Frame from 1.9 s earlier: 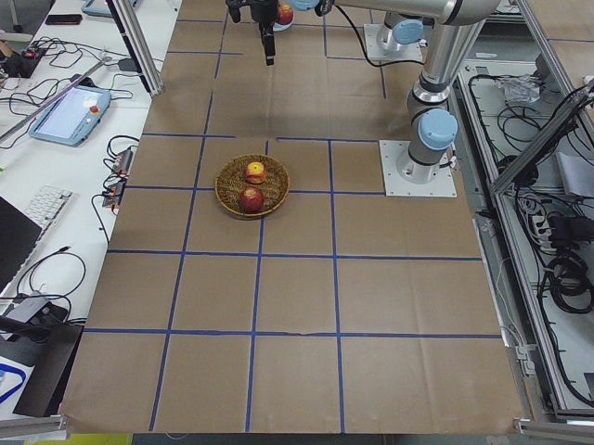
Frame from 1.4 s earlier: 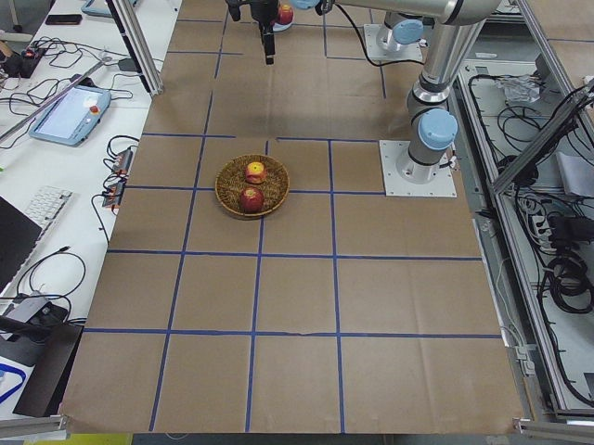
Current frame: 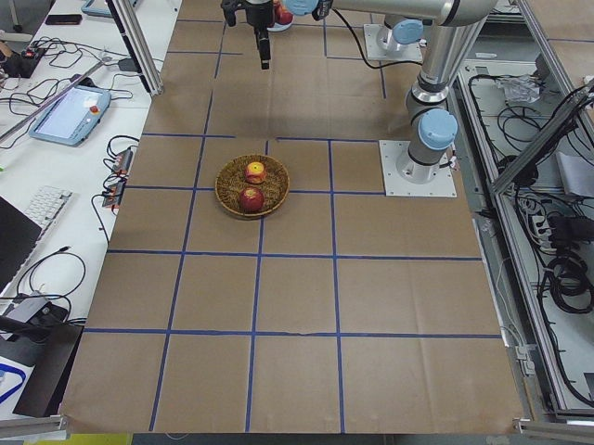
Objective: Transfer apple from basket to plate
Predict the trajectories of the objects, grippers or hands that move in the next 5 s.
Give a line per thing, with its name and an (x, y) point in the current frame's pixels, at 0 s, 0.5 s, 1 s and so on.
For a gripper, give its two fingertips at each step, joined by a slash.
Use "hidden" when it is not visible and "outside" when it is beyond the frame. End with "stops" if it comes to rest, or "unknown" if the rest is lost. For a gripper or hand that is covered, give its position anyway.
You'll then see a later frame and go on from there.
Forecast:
red-yellow apple: (255, 172) (255, 172) (255, 172) (255, 172) (255, 172) (255, 172) (253, 169) (246, 148) (254, 105) (269, 86) (268, 87)
robot's left gripper: (265, 69)/(261, 51) (268, 100)/(263, 85) (253, 137)/(250, 120) (244, 167)/(247, 147) (253, 177)/(255, 158) (256, 182)/(259, 163) (255, 180)/(257, 168) (247, 157)/(249, 146) (257, 110)/(258, 101) (271, 92)/(272, 83) (270, 92)/(272, 84)

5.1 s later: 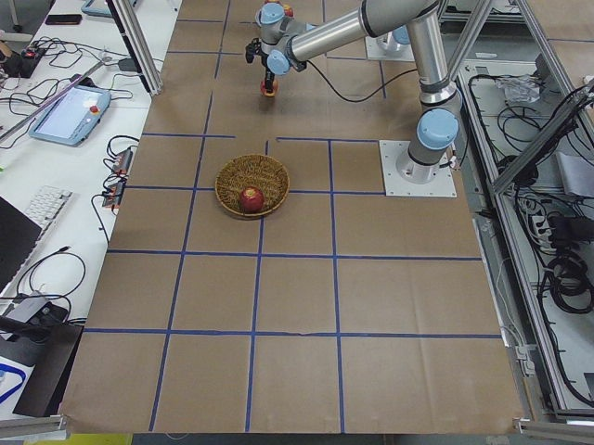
robot's left gripper: (270, 93)/(271, 85) (271, 93)/(273, 85) (264, 83)/(268, 67) (251, 69)/(252, 52) (253, 73)/(248, 55) (262, 73)/(258, 57) (269, 70)/(266, 53) stops
robot's right gripper: outside outside outside outside outside (284, 7)/outside (272, 41)/(275, 27) (265, 74)/(269, 60) (264, 89)/(268, 74) (267, 93)/(270, 79) (267, 91)/(269, 82)

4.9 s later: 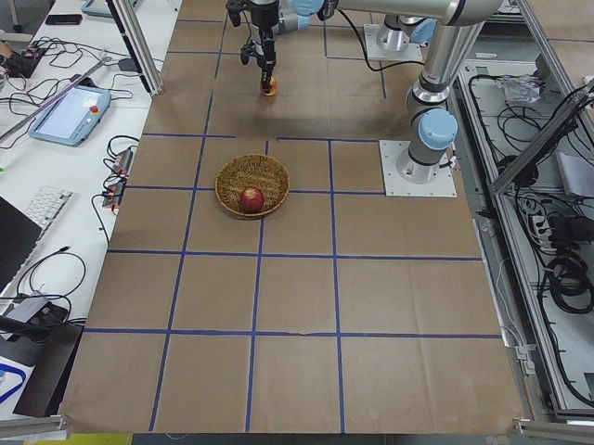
red-yellow apple: (268, 87) hidden hidden hidden (275, 4) stops
robot's right gripper: (268, 92)/(270, 83) (263, 73)/(266, 65) (260, 24)/(262, 16) outside outside outside (273, 3)/outside (273, 4)/outside outside outside outside

